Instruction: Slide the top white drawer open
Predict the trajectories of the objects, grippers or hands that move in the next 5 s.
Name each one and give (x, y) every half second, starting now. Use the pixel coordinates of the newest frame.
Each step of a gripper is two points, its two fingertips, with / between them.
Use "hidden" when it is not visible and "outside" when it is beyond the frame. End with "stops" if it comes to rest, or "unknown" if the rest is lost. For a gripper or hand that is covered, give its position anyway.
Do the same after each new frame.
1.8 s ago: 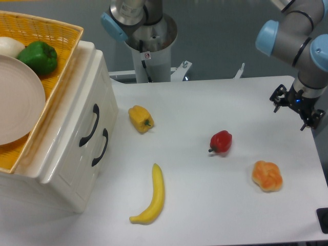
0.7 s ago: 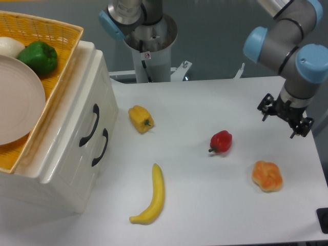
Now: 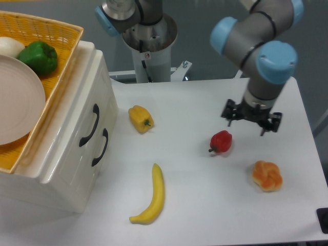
top white drawer with black handle: (45, 118) (45, 118) (45, 118) (45, 118) (45, 118) (45, 118) (43, 117) (43, 117) (43, 117) (48, 118) (51, 119)
gripper: (258, 133)/(228, 124) (218, 126)/(188, 118) (168, 129)/(138, 121) (142, 131)/(112, 122) (125, 132)/(95, 121) (122, 132)/(92, 121) (120, 132)/(91, 121) (119, 134)/(90, 123) (120, 135)/(91, 125) (127, 136)/(98, 126) (128, 137)/(99, 127)

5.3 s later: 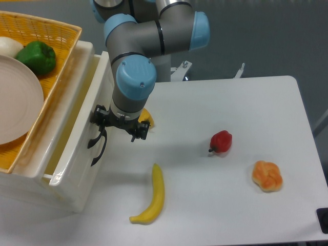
top white drawer with black handle: (53, 120) (57, 122) (64, 124) (72, 125) (78, 126) (84, 128) (90, 129) (95, 130) (99, 131) stops
gripper: (132, 138)/(103, 128) (136, 141)/(106, 132) (143, 141)/(114, 133) (150, 142)/(121, 133) (157, 143)/(128, 134) (161, 145)/(132, 137) (169, 145)/(139, 137) (172, 147)/(143, 138) (176, 147)/(146, 139) (177, 148)/(148, 140) (173, 150)/(144, 141)

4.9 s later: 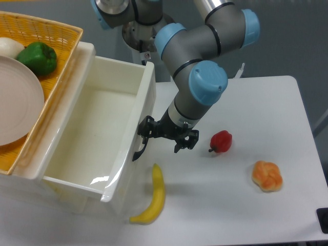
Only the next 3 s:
gripper: (174, 149)/(145, 141) (174, 149)/(145, 141) (173, 149)/(144, 141) (174, 149)/(146, 141) (194, 152)/(164, 145) (234, 148)/(205, 138) (275, 145)/(246, 134)

